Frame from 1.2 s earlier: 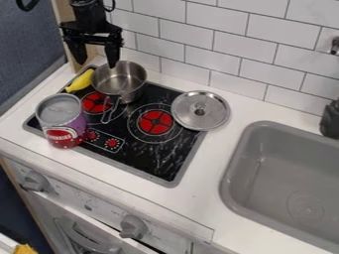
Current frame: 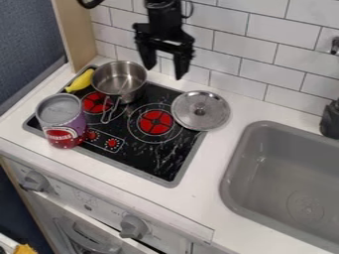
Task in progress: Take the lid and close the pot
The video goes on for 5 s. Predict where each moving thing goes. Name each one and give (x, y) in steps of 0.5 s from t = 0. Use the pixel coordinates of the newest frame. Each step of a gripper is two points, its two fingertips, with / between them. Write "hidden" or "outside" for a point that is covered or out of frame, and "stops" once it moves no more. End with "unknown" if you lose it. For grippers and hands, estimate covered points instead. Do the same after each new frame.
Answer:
silver metal lid: (201, 110) (201, 110) (201, 110) (201, 111) (202, 113) (197, 102) (174, 79) (135, 62) (120, 70) (115, 76) (114, 77)
black robot gripper: (149, 69)/(178, 79) (181, 86)/(208, 99) (191, 101)/(213, 114) (194, 108)/(211, 116) (197, 109)/(206, 115) (191, 96)/(200, 102) (167, 73)/(178, 78) (128, 56)/(140, 60) (113, 65)/(125, 68) (108, 71)/(120, 74) (107, 74)/(127, 78)

